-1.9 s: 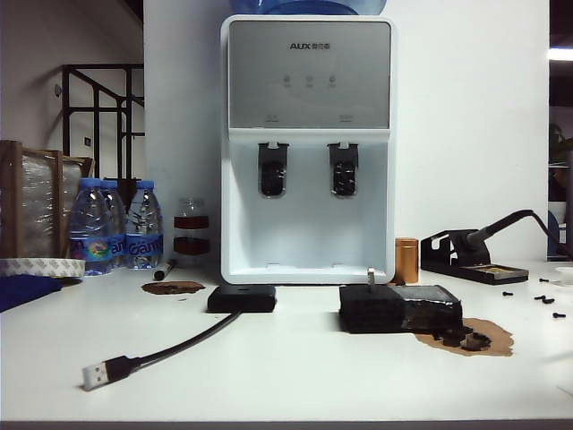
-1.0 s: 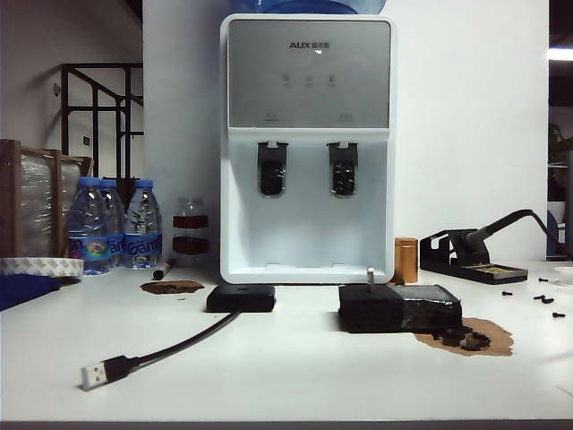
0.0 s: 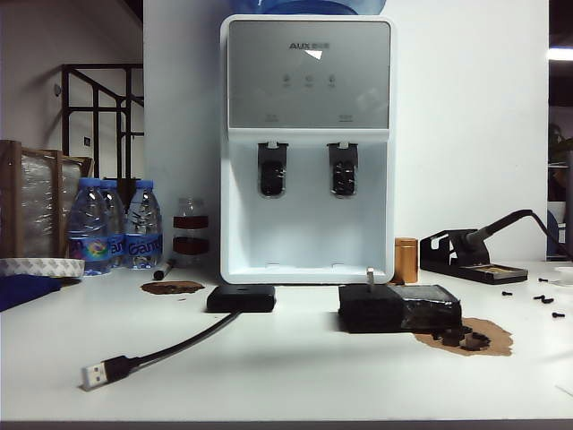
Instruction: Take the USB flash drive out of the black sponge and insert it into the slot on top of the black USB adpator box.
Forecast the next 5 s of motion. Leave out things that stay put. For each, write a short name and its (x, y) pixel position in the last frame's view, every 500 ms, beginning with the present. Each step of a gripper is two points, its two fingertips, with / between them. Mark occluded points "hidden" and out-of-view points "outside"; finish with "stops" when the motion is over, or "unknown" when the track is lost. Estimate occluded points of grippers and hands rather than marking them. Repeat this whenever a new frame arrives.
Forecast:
robot's left gripper: outside (169, 143)/(169, 143) (282, 204)/(282, 204) (345, 245)/(345, 245) (346, 256)/(346, 256) (358, 268)/(358, 268) (353, 288)/(353, 288) stops
robot's right gripper: outside (353, 105)/(379, 108) (354, 178)/(396, 180) (341, 209)/(376, 212) (336, 241)/(370, 242) (351, 244)/(383, 245) (338, 267)/(370, 269) (364, 268)/(368, 268) (354, 268)/(375, 268) (361, 275)/(367, 275) (359, 262)/(363, 262)

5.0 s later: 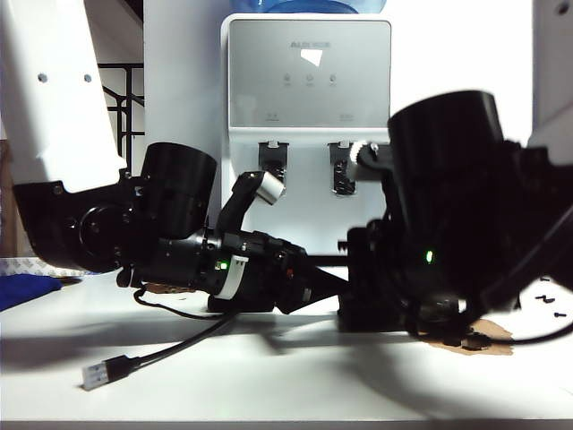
silver USB flash drive: hidden (357, 37) hidden hidden (266, 76) (240, 170) (245, 240) (253, 268) (243, 275) stops
black sponge block: (398, 308) (398, 308) (398, 308) (398, 308) (398, 308) (398, 308) (398, 308) (398, 308) (398, 308) (406, 308) (414, 307)
robot's left gripper: (350, 286)/(350, 286) (334, 282)/(334, 282) (208, 182)/(208, 182) (134, 159)/(134, 159) (108, 158)/(108, 158) (150, 188)/(150, 188) (147, 198)/(147, 198) (133, 198)/(133, 198) (141, 197)/(141, 197) stops
robot's right gripper: (362, 268)/(366, 268) (365, 35)/(369, 36) outside outside (261, 28)/(262, 30) (230, 125)/(230, 126) (235, 236)/(235, 236) (243, 246)/(243, 246) (237, 258)/(237, 257) (217, 268)/(217, 267) (238, 264)/(238, 264)

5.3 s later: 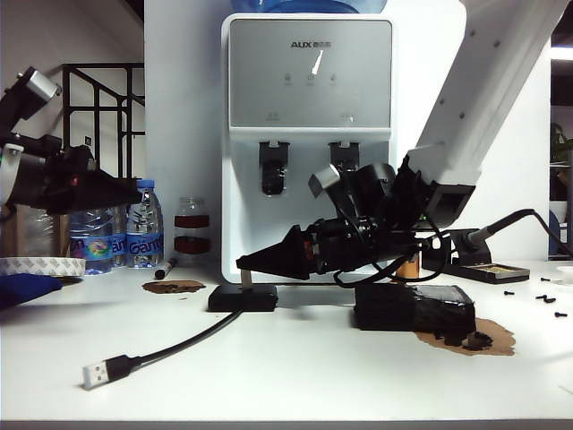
robot's left gripper: (143, 197)/(143, 197) (143, 197)/(143, 197) (147, 196)/(147, 196) (148, 196)/(148, 196) (148, 196)/(148, 196) (149, 195)/(149, 195) (150, 195)/(150, 195) (151, 191)/(151, 191) (152, 189)/(152, 189) (151, 192)/(151, 192) (125, 220)/(125, 220)
robot's right gripper: (235, 265)/(236, 265) (228, 268)/(228, 268) (237, 271)/(238, 272) (242, 272)/(242, 273) (232, 271)/(233, 271) (232, 273)/(232, 273) (232, 270)/(233, 271) (227, 274)/(227, 273) (233, 281)/(233, 281) stops

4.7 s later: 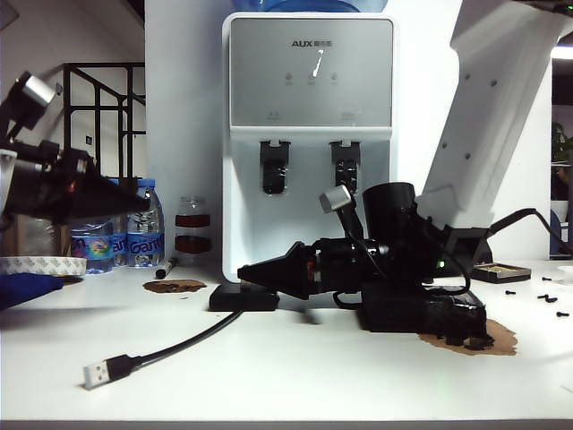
robot's left gripper: (149, 206)/(149, 206) (100, 204)/(100, 204) (44, 192)/(44, 192) (2, 206)/(2, 206) outside outside outside outside outside outside outside
robot's right gripper: (235, 279)/(235, 278) (235, 278)/(236, 278) (235, 280)/(236, 278) (235, 266)/(236, 267) (234, 221)/(235, 223) (253, 120)/(253, 126) (336, 57)/(349, 63) outside outside outside outside

